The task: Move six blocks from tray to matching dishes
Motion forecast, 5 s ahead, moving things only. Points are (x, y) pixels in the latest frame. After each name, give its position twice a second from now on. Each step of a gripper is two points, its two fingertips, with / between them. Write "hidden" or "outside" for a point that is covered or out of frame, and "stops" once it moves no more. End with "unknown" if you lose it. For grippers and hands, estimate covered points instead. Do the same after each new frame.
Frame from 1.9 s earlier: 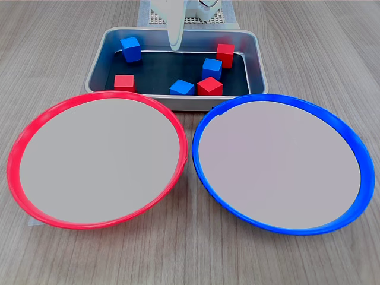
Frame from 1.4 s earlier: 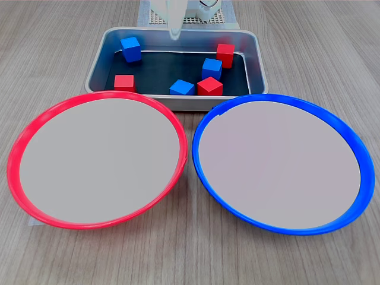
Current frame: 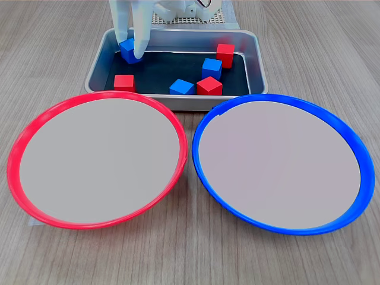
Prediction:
blue cube: (131, 51) (216, 58) (312, 182) (281, 184) (268, 185) stops
red cube: (210, 89) (210, 89) (210, 89) (210, 89) (210, 89) (202, 68) (115, 124) (111, 149) (106, 173) (106, 178) (106, 178)
red cube: (125, 85) (125, 85) (125, 85) (125, 85) (125, 85) (125, 85) (125, 85) (125, 85) (125, 85) (124, 91) (114, 116)
white robot gripper: (122, 45)/(138, 58) (204, 49)/(223, 65) (258, 109)/(308, 134) (206, 75)/(237, 92) (195, 74)/(224, 88) (195, 59)/(213, 75) (115, 113)/(109, 128) (115, 95)/(116, 111) (115, 78)/(124, 94) (116, 86)/(121, 101) (102, 105)/(102, 130)

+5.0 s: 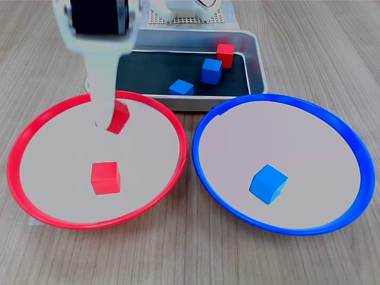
blue cube: (182, 91) (182, 91) (182, 91) (198, 72) (239, 96) (300, 185) stops
blue cube: (211, 71) (211, 71) (211, 71) (211, 71) (211, 71) (211, 71) (211, 71) (211, 71) (214, 60) (229, 88) (247, 126)
red cube: (106, 178) (103, 187) stops
red cube: (114, 116) (107, 161) stops
white robot gripper: (102, 105)/(102, 130) (131, 59)/(137, 65) (161, 71)/(190, 85) (184, 59)/(208, 76) (224, 75)/(253, 95) (252, 77)/(267, 91) (202, 53)/(205, 64) (205, 60)/(202, 74) (212, 56)/(209, 70) (211, 49)/(214, 65) (209, 43)/(220, 61)

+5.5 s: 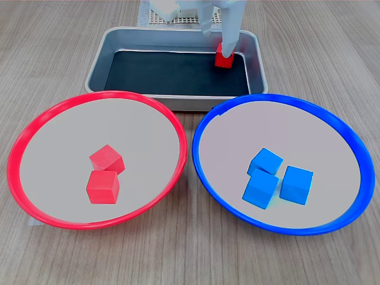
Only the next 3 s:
red cube: (224, 56) (219, 55) (179, 73) (134, 131) (130, 162) (128, 174) (128, 174)
white robot gripper: (207, 36)/(226, 57) (209, 44)/(227, 58) (177, 66)/(184, 81) (146, 109)/(144, 123) (174, 64)/(173, 64) (181, 48)/(179, 43) (178, 50)/(176, 45)

